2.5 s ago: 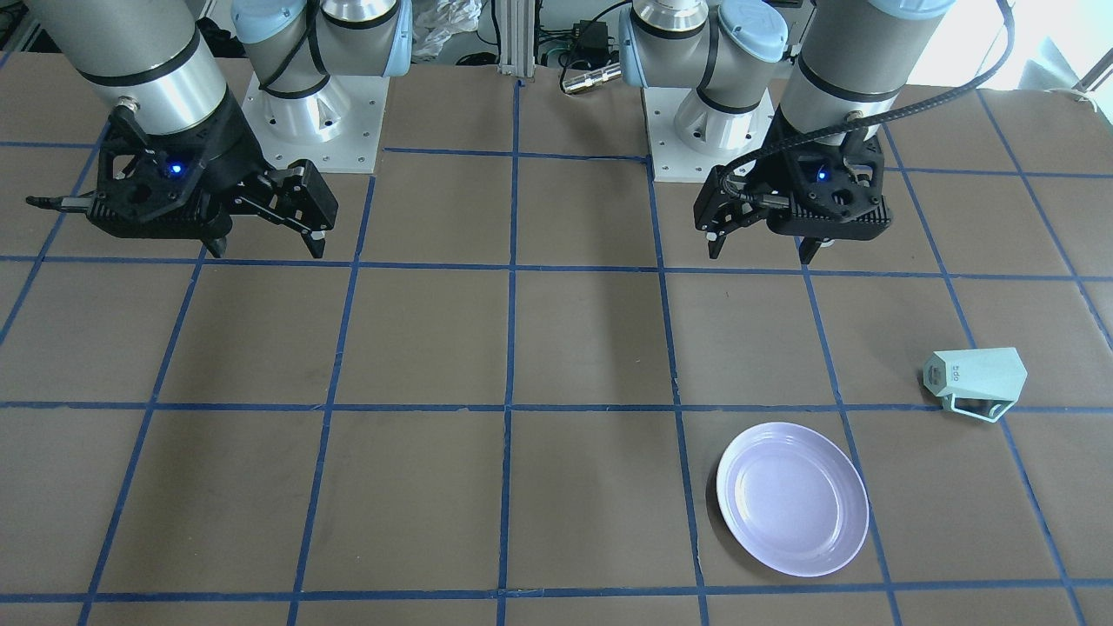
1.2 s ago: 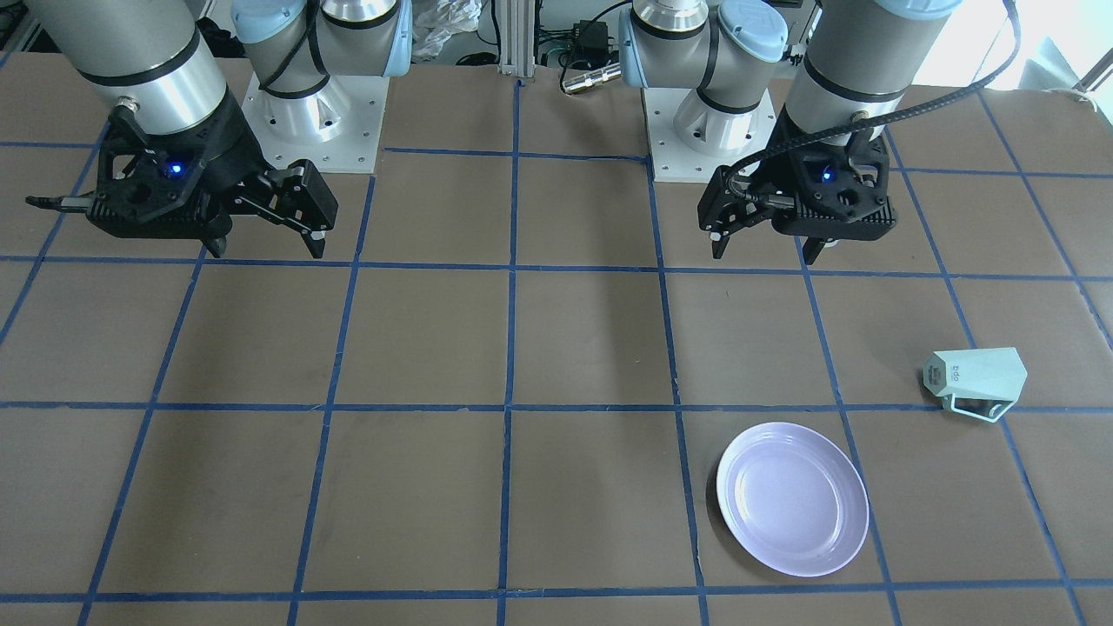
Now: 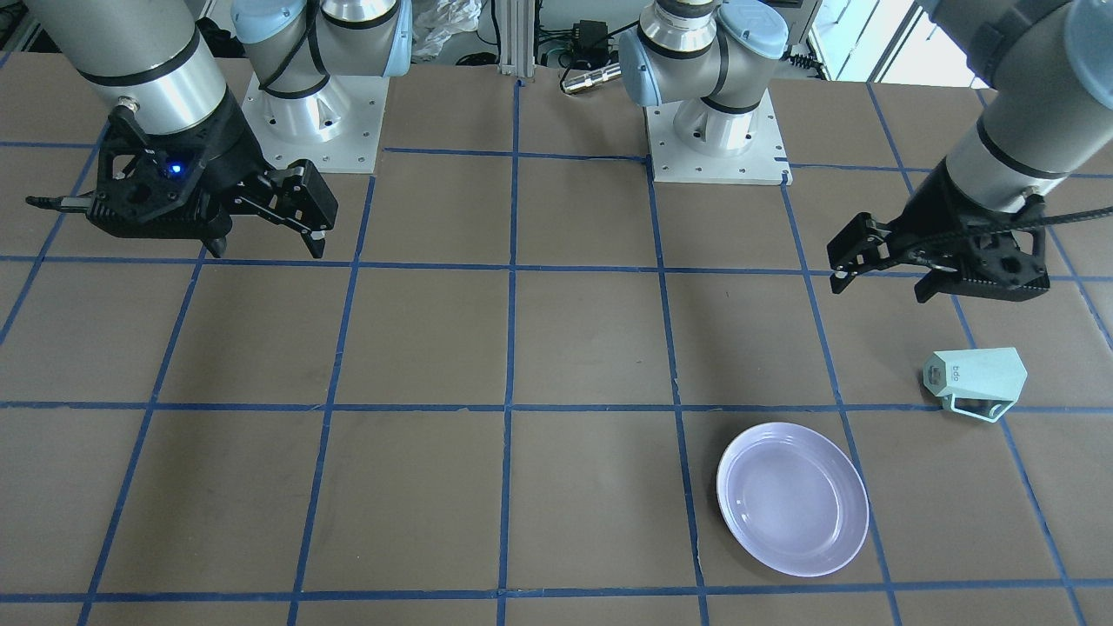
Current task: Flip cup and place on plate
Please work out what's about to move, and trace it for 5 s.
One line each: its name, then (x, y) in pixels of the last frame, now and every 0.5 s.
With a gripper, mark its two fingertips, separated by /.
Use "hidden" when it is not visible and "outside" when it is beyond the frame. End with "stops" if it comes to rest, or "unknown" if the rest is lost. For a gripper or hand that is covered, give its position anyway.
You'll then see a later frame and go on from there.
mint green faceted cup: (976, 379) (976, 379) (976, 379) (976, 379) (976, 379) (976, 379) (976, 379) (979, 377) (982, 375) (975, 358) (962, 337)
robot's left gripper: (915, 297)/(837, 289) (1002, 315)/(935, 297) (1052, 341)/(995, 320) (1077, 363)/(1034, 345) (1048, 364)/(1022, 346) (1024, 359)/(1011, 337) (997, 365)/(990, 343) (988, 360)/(985, 344) (989, 356)/(989, 352) (998, 340)/(998, 339) (980, 319)/(980, 317)

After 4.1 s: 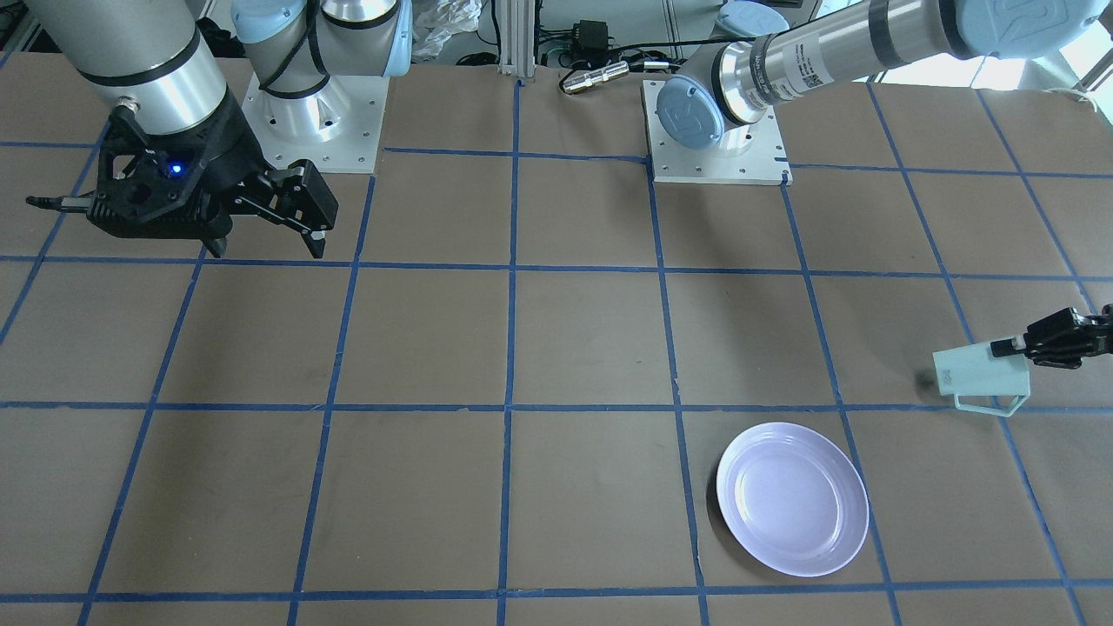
mint green faceted cup: (983, 374) (972, 352) (950, 337) (907, 336) (875, 382) (847, 450) (829, 484) (819, 483) stops
robot's left gripper: (992, 354)/(991, 350) (999, 333)/(998, 332) (966, 312)/(965, 311) (910, 309)/(908, 308) (862, 350)/(859, 349) (824, 423)/(821, 422) (804, 468)/(801, 467) (790, 464)/(787, 463) (787, 465)/(782, 462) (816, 451)/(763, 427) (828, 373)/(753, 350)

